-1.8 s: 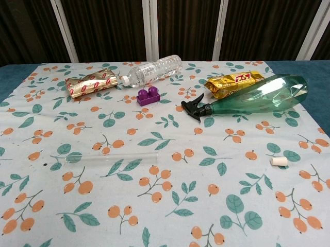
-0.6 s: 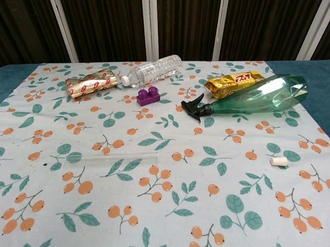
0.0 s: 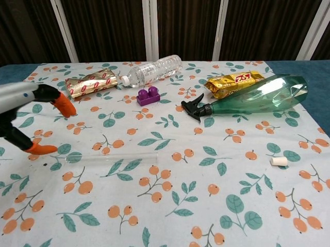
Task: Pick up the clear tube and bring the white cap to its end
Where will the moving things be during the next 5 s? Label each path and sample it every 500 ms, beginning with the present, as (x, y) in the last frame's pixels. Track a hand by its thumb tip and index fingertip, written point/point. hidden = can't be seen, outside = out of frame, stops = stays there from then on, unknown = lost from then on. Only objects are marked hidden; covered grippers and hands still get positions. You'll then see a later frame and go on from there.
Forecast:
clear test tube: (112, 158) (112, 158) (112, 158) (112, 158) (112, 159) (113, 160) (114, 157) (118, 141) (117, 125) (115, 119) (122, 100)
left hand: (57, 149)/(75, 114) (98, 151)/(102, 133) (112, 157)/(113, 144) (115, 162)/(115, 149) (116, 164)/(117, 152) (118, 165)/(118, 154) (118, 160)/(119, 152) (120, 145)/(122, 137) (119, 130)/(120, 122) (118, 123)/(119, 115) (123, 105)/(124, 97)

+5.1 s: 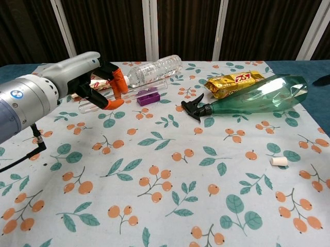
clear test tube: (123, 96) (122, 93) (123, 90) (126, 89) (127, 89) (128, 89) (128, 89) (137, 88) (157, 91) (172, 92) (176, 89)
white cap: (279, 162) (279, 162) (279, 162) (279, 161) (278, 161) (278, 161) (279, 162) (280, 132) (276, 78) (252, 56) (240, 56)
left hand: (124, 101)/(125, 93) (122, 97)/(124, 90) (122, 94)/(124, 87) (125, 94)/(128, 86) (127, 94)/(129, 86) (128, 93)/(130, 86) (127, 93)/(129, 86) (137, 92)/(138, 85) (157, 94)/(157, 88) (174, 95)/(173, 90) (179, 91)/(176, 86)
right hand: (329, 131)/(313, 84) (296, 155)/(284, 121) (277, 168)/(270, 146) (281, 165)/(277, 152) (283, 165)/(281, 154) (283, 166)/(281, 156) (282, 167)/(282, 157) (282, 138)/(282, 127) (279, 84)/(279, 72) (256, 62)/(254, 50) (244, 61)/(241, 49)

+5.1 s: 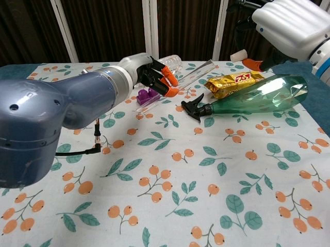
clear test tube: (176, 88) (175, 94) (176, 96) (176, 97) (175, 98) (179, 100) (180, 101) (182, 102) stops
white cap: (239, 56) (238, 56) (236, 60) (232, 64) (225, 67) (224, 69) (224, 71) (223, 73) (222, 77) stops
left hand: (179, 90)/(176, 85) (180, 96)/(177, 92) (181, 98)/(177, 94) (181, 99)/(177, 95) (180, 100)/(176, 96) (183, 102)/(179, 98) (185, 103)/(181, 99) (186, 104)/(182, 100) stops
right hand: (243, 61)/(240, 50) (242, 61)/(240, 49) (240, 66)/(238, 54) (236, 69)/(234, 57) (229, 72)/(227, 61) (228, 74)/(225, 63) (228, 76)/(225, 65) (227, 78)/(224, 67) (226, 81)/(223, 70) (225, 80)/(221, 70) (224, 80)/(220, 70)

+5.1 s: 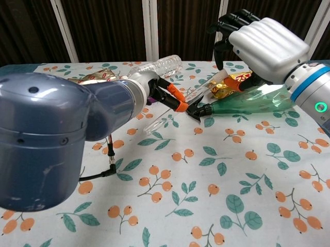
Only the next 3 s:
clear test tube: (183, 104) (180, 100) (165, 108) (150, 126) (137, 142) (131, 145) (130, 145)
white cap: (220, 76) (221, 74) (209, 91) (195, 122) (181, 147) (174, 149) (173, 147)
left hand: (188, 105)/(184, 101) (187, 102)/(183, 98) (170, 111)/(168, 105) (153, 130)/(154, 123) (140, 146)/(142, 139) (127, 141)/(129, 130) (100, 129)/(105, 96)
right hand: (224, 80)/(220, 69) (227, 81)/(204, 37) (245, 79)/(222, 35) (256, 74)/(235, 29) (262, 70)/(242, 24) (271, 68)/(253, 20) (304, 78)/(293, 20)

